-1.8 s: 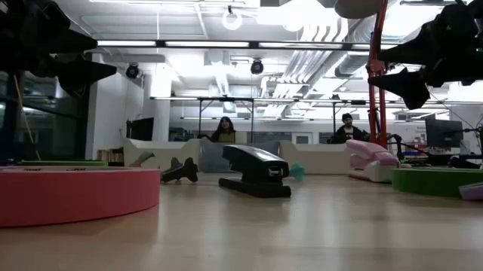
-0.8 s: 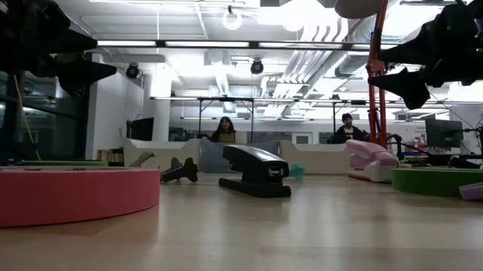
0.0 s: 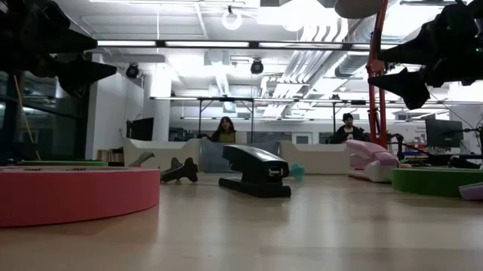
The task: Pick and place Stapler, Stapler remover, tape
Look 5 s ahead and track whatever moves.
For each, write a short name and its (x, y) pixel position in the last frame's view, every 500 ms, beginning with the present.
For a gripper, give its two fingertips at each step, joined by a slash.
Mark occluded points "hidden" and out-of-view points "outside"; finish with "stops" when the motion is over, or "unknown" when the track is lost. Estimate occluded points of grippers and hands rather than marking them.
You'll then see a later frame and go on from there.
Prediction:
pink stapler: (373, 161) (373, 161) (373, 161) (373, 161) (373, 161) (373, 161) (373, 161) (373, 161) (373, 161) (371, 161) (359, 148)
robot's right gripper: (375, 62)/(368, 83) (375, 62)/(368, 83) (375, 56)/(368, 79) (374, 56)/(371, 88) (393, 90)/(413, 106) (388, 120)/(418, 127) (364, 138)/(396, 140) (365, 167)/(397, 164) (361, 174)/(393, 171) (369, 173)/(386, 171) (362, 164)/(375, 164)

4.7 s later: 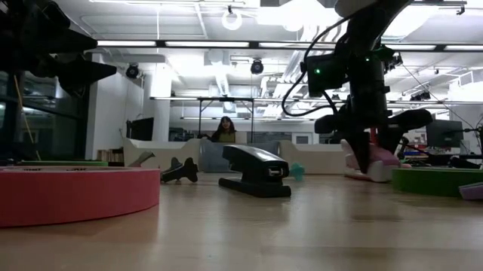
pink stapler: (371, 161) (352, 140) (340, 114) (327, 97) (316, 109) (309, 131) (311, 142) (315, 157) stops
robot's right gripper: (370, 172)/(385, 171) (350, 143)/(362, 145) (341, 105)/(346, 107) (341, 108)/(338, 107) (331, 119)/(326, 117) (323, 139)/(320, 136) (325, 149)/(321, 147) (326, 151)/(320, 146) (321, 137)/(318, 132) (311, 121)/(316, 118) (299, 97)/(310, 101)

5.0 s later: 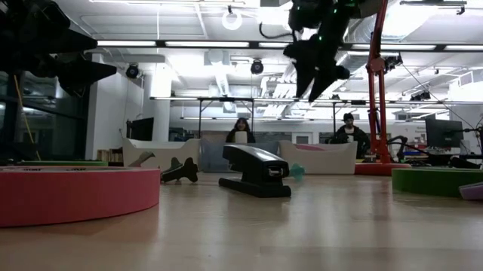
black stapler: (256, 172) (256, 172) (256, 172) (256, 172) (256, 172) (257, 171) (258, 171) (259, 170) (276, 164) (280, 159) (293, 116)
robot's right gripper: (299, 97)/(310, 101) (303, 77)/(315, 83) (301, 63)/(319, 77) (264, 91)/(294, 112) (233, 139)/(269, 152) (233, 179)/(273, 184) (247, 188)/(278, 190) (263, 191)/(277, 191) (280, 179)/(292, 180) (284, 176)/(295, 177) (291, 117)/(300, 121)

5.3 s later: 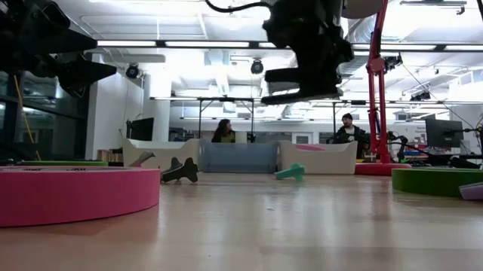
black stapler: (303, 85) (321, 82) (323, 99) (322, 120) (318, 143) (317, 152) (318, 155) hidden hidden hidden hidden
robot's right gripper: (309, 94)/(315, 97) (331, 89)/(333, 90) (337, 102)/(336, 102) (325, 127)/(324, 126) (322, 149)/(320, 147) (318, 154)/(317, 153) (320, 154)/(318, 153) (320, 154)/(318, 153) (322, 152)/(320, 150) (326, 145)/(324, 143) (326, 124)/(326, 122)

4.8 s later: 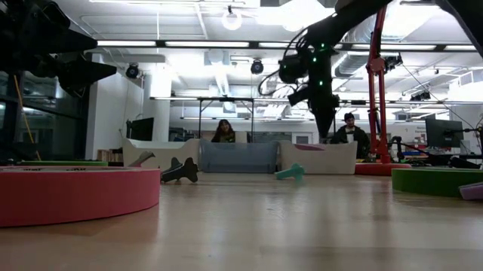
green tape roll: (442, 182) (442, 182) (442, 182) (442, 182) (442, 182) (442, 182) (442, 182) (437, 181) (406, 146) (339, 88) (265, 27)
robot's left gripper: (117, 70)/(98, 45) (117, 70)/(98, 45) (117, 70)/(98, 45) (117, 70)/(98, 45) (117, 70)/(98, 45) (117, 70)/(98, 45) (117, 70)/(98, 45) (117, 70)/(98, 45) (117, 70)/(98, 45) (116, 59)/(98, 22) (117, 60)/(106, 17)
robot's right gripper: (326, 137)/(324, 134) (328, 107)/(338, 108) (347, 86)/(353, 89) (372, 103)/(379, 108) (393, 151)/(417, 155) (394, 178)/(427, 180) (402, 196)/(432, 195) (419, 196)/(428, 196) (376, 156)/(385, 158) (296, 67)/(301, 73) outside

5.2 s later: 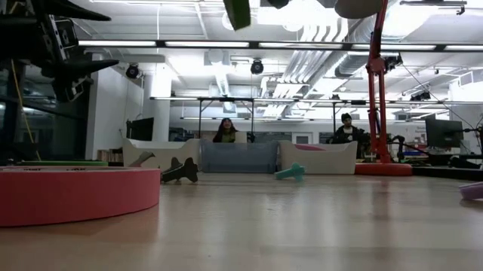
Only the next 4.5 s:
green tape roll: (235, 2) hidden hidden hidden hidden hidden hidden (213, 31) (231, 81) (238, 107)
robot's left gripper: (120, 61)/(112, 20) (124, 39)/outside outside outside outside outside outside (202, 49)/(206, 44) (216, 95)/(221, 92) (224, 111)/(229, 110)
robot's right gripper: outside outside outside outside outside outside outside outside (316, 23)/(331, 33) (334, 46)/(347, 49)

